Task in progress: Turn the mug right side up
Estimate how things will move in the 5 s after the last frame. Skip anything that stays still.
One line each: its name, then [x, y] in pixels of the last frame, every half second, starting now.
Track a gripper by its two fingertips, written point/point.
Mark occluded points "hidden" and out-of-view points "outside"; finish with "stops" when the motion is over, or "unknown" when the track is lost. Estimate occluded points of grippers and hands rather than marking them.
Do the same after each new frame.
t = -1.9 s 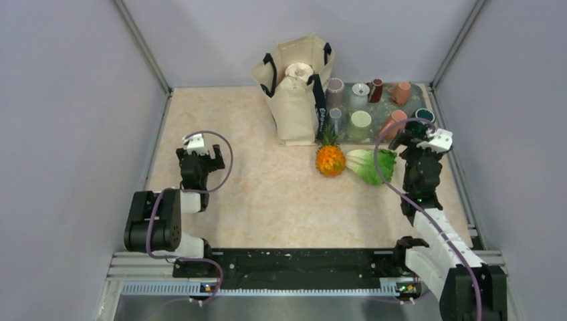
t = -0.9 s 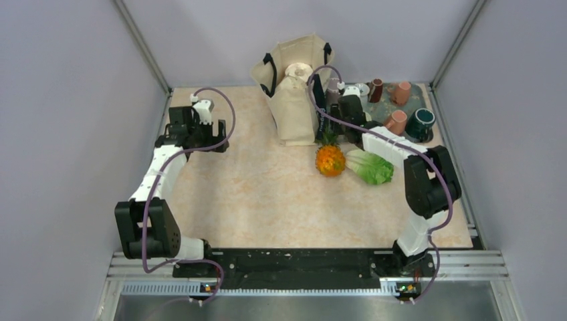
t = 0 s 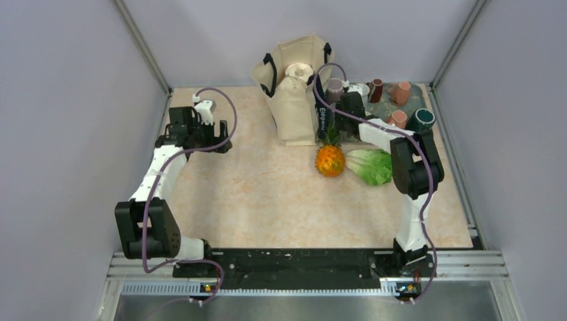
small blue-grey mug: hidden hidden [353, 83] [307, 79] [282, 85] [272, 87] [241, 107] [190, 149] [184, 154] stops
robot's left gripper: [210, 143]/[231, 145] [210, 143]/[231, 145] [210, 129]/[230, 133] [249, 101]/[259, 105] [267, 96]/[273, 96] [274, 94]/[274, 94] [247, 109]/[249, 109] [195, 151]/[196, 152] [190, 158]/[191, 159] [185, 151]/[197, 155] [185, 130]/[199, 134]
robot's right gripper: [337, 123]/[344, 123] [339, 124]/[341, 124] [349, 96]/[351, 97] [302, 94]/[303, 93] [279, 103]/[280, 103] [270, 105]/[270, 105] [263, 123]/[277, 121] [276, 137]/[295, 131] [289, 132]/[312, 125] [373, 113]/[400, 119] [386, 125]/[400, 134]

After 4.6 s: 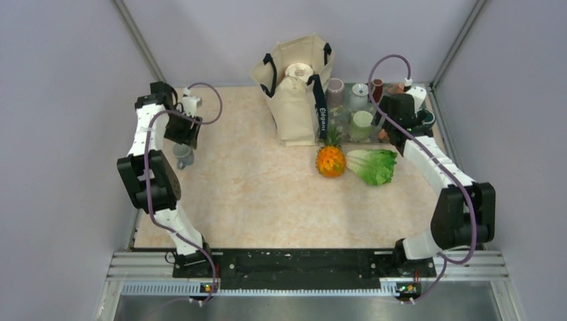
large salmon-pink mug: [394, 124] hidden hidden hidden [401, 97] [345, 87] [299, 92] [280, 90] [256, 96] [221, 124] [206, 147]
robot's left gripper: [183, 144]/[196, 147] [187, 131]/[201, 135] [190, 132]/[204, 136] [191, 133]/[206, 137] [199, 131]/[213, 134] [236, 110]/[250, 113] [266, 97]/[271, 96] [276, 96]/[277, 93] [273, 94]/[274, 94] [219, 130]/[222, 131] [213, 152]/[215, 153]
robot's right gripper: [381, 118]/[406, 127] [387, 126]/[400, 134] [392, 130]/[401, 135] [395, 131]/[397, 132] [400, 112]/[402, 113] [354, 96]/[357, 97] [298, 104]/[299, 103] [282, 106]/[284, 105] [269, 114]/[276, 114] [276, 135]/[296, 129] [286, 131]/[308, 124]

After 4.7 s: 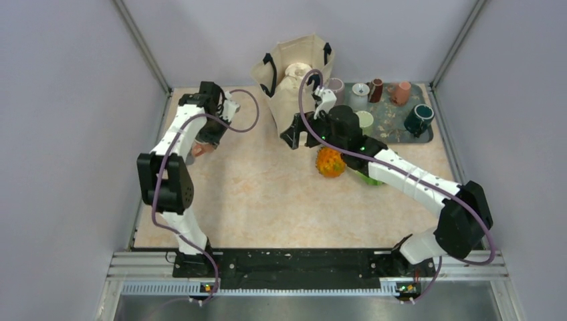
dark green mug: [419, 120] [419, 120] [419, 120] [419, 120] [419, 120] [419, 120] [419, 120] [422, 109] [401, 93] [337, 80] [291, 83]
robot's left gripper: [213, 146]/[215, 147] [215, 155]/[218, 156] [212, 150]/[222, 155] [211, 130]/[226, 137] [215, 132]/[229, 138] [215, 132]/[229, 138] [216, 132]/[230, 138] [217, 132]/[231, 138] [230, 121]/[244, 125] [254, 93]/[264, 96] [275, 95]/[281, 97]
robot's right gripper: [281, 135]/[303, 128] [288, 130]/[311, 122] [320, 121]/[348, 116] [417, 121]/[437, 129] [413, 133]/[427, 138] [412, 133]/[424, 138] [415, 130]/[419, 132] [415, 133]/[417, 134] [407, 104]/[409, 105] [333, 97]/[335, 96] [289, 105]/[290, 105]

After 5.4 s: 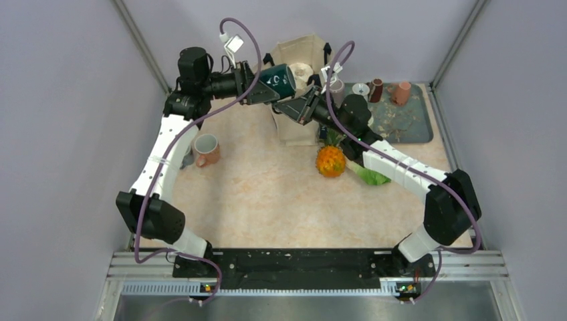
dark green mug: [276, 83] [252, 104] [187, 110] [183, 117] [190, 123] stops
light green mug: [360, 125] [360, 125] hidden [360, 125] [360, 125] hidden hidden hidden hidden hidden [400, 127]
robot's left gripper: [277, 95]/[280, 95] [261, 101]/[261, 101] [190, 111]/[190, 111] [188, 118]/[188, 119] [201, 127]/[201, 127] [199, 125]/[210, 127] [191, 101]/[207, 105] [198, 113]/[213, 117] [199, 114]/[214, 118] [201, 115]/[215, 119] [202, 117]/[217, 121]
robot's right gripper: [274, 105]/[275, 105] [264, 122]/[274, 119] [278, 124]/[295, 116] [283, 132]/[302, 123] [285, 133]/[304, 125] [305, 127]/[331, 121] [352, 119]/[377, 123] [347, 118]/[350, 118] [365, 126]/[366, 127] [377, 123]/[382, 124] [379, 99]/[390, 102]

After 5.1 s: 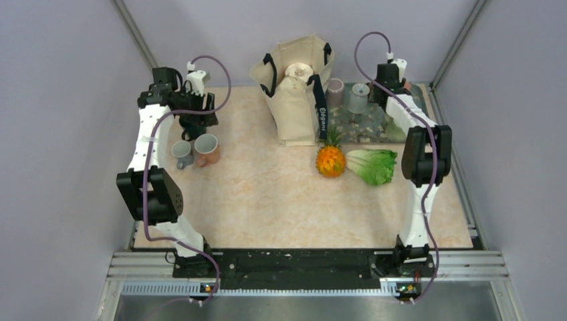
light green mug: [400, 127] [400, 127] [401, 127] [403, 126] [403, 126] hidden hidden hidden [391, 89] [334, 72] [297, 76]
robot's left gripper: [203, 118]/[217, 122] [205, 121]/[218, 124] [204, 121]/[218, 124] [205, 121]/[218, 125] [206, 124]/[219, 128] [205, 124]/[219, 128] [205, 123]/[218, 127] [205, 122]/[219, 126] [217, 114]/[230, 117] [255, 93]/[265, 99] [275, 90]/[282, 90]
robot's right gripper: [380, 97]/[391, 100] [384, 111]/[393, 110] [371, 127]/[380, 124] [376, 118]/[396, 128] [382, 121]/[391, 135] [395, 129]/[403, 139] [403, 135]/[404, 136] [397, 127]/[399, 128] [393, 100]/[395, 101] [327, 89]/[328, 89] [290, 95]/[291, 95]

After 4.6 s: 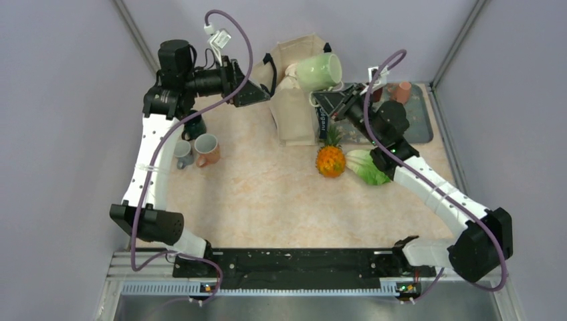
light green mug: [318, 73] [292, 77] [276, 81] [235, 97] [181, 119] [158, 133] [168, 135] stops
robot's left gripper: [260, 90]/[269, 95] [275, 89]/[282, 89] [277, 84]/[277, 84] [228, 100]/[230, 100] [149, 135]/[151, 136] [162, 134]/[163, 134] [178, 140]/[179, 141] [172, 136]/[181, 138] [162, 115]/[178, 120] [177, 127]/[192, 131] [179, 126]/[194, 130]
robot's right gripper: [315, 91]/[316, 91] [287, 96]/[288, 96] [271, 99]/[272, 99] [264, 116]/[280, 114] [276, 117]/[296, 110] [280, 124]/[300, 115] [284, 124]/[306, 115] [301, 116]/[327, 110] [346, 103]/[369, 111] [365, 92]/[373, 103] [363, 92]/[365, 95]

